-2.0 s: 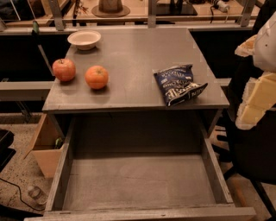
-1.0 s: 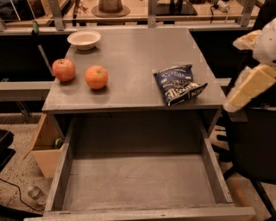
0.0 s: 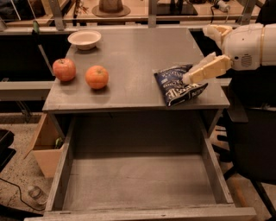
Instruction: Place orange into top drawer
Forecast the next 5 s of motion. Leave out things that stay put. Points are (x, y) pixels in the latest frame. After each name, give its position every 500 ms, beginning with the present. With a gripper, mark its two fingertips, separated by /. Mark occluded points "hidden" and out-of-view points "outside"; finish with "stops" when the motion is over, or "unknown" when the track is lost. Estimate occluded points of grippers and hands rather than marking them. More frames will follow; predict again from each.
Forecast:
robot gripper: (184, 80)/(204, 30) (182, 79)/(203, 31) (163, 72)/(182, 28) (140, 66)/(160, 27) (119, 69)/(141, 30) (101, 79)/(124, 39) (90, 87)/(113, 47) (86, 90)/(108, 55) (81, 92)/(102, 60) (82, 86)/(95, 66) (82, 84)/(91, 67)

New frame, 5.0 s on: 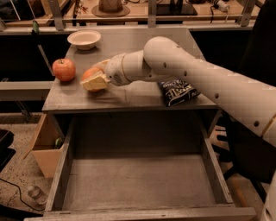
orange: (94, 80) (94, 80) (96, 80) (100, 95) (102, 106) (103, 115) (106, 126) (107, 131) (111, 136) (117, 148) (120, 154)
robot gripper: (82, 84)/(91, 67) (82, 84)/(92, 67) (83, 85)/(93, 67) (87, 101)/(99, 81) (88, 112)/(101, 92) (88, 121)/(102, 101) (92, 132)/(105, 112) (94, 137)/(107, 118) (98, 142)/(110, 123) (105, 153)/(117, 135) (109, 159)/(119, 141)

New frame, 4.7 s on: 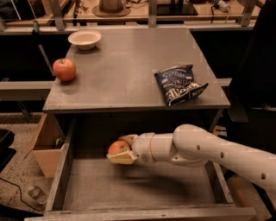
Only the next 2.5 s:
orange: (119, 151) (120, 155) (119, 156) (117, 155) (117, 155) (120, 158)
robot gripper: (108, 157)/(119, 139) (109, 160)/(119, 142) (108, 161)/(118, 144) (107, 161)/(116, 143) (106, 161)/(115, 143) (105, 172)/(123, 137)

